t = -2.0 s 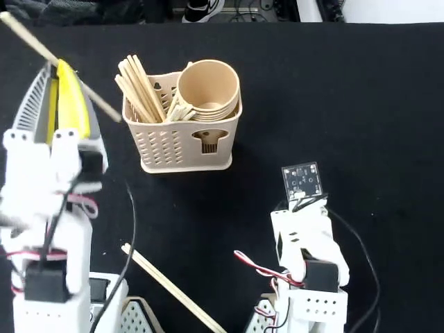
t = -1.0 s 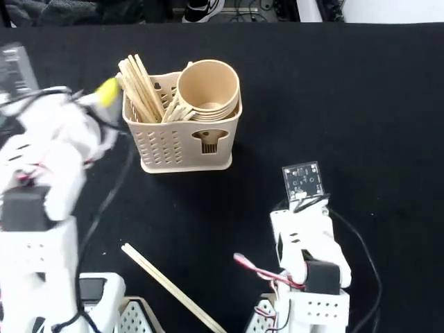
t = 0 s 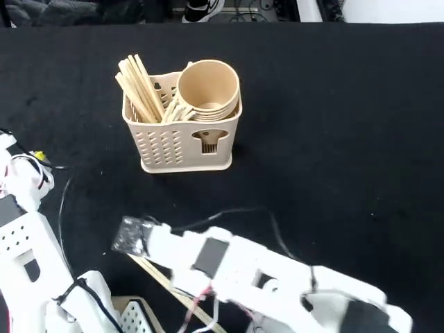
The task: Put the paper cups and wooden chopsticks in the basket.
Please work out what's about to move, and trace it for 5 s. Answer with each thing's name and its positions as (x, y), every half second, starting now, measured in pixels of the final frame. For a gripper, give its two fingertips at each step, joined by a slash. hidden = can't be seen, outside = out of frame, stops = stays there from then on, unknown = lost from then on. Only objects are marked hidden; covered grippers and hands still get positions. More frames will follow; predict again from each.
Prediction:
wooden chopsticks: (176, 291) (176, 291) (176, 291) hidden hidden (160, 177) (155, 90) (157, 100) (171, 101) (160, 112) (160, 112)
left gripper: (33, 155)/(40, 153) (38, 162)/(45, 160) (41, 166)/(47, 164) (41, 167)/(48, 165) (41, 167)/(48, 165) (42, 168)/(51, 165) (45, 175)/(69, 163) (62, 176)/(90, 164) (78, 194)/(101, 183) (94, 195)/(113, 185) (94, 195)/(114, 185)
right gripper: (161, 262)/(169, 239) (145, 275)/(155, 255) (142, 267)/(150, 256) (141, 246)/(148, 238) (139, 212)/(148, 202) (138, 166)/(151, 154) (140, 73)/(164, 62) (139, 78)/(154, 69) (156, 83)/(171, 69) (156, 82)/(206, 49) (220, 134)/(226, 131)

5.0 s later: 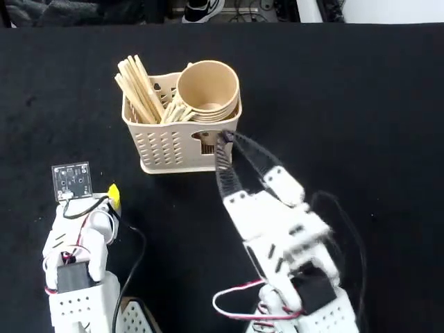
left gripper: (94, 195)/(114, 185) (94, 195)/(114, 185) (99, 194)/(109, 189) (105, 208)/(112, 207) (108, 221)/(114, 221) stops
right gripper: (220, 134)/(226, 131) (264, 148)/(270, 146) (270, 216)/(276, 214) (268, 225)/(275, 223) stops

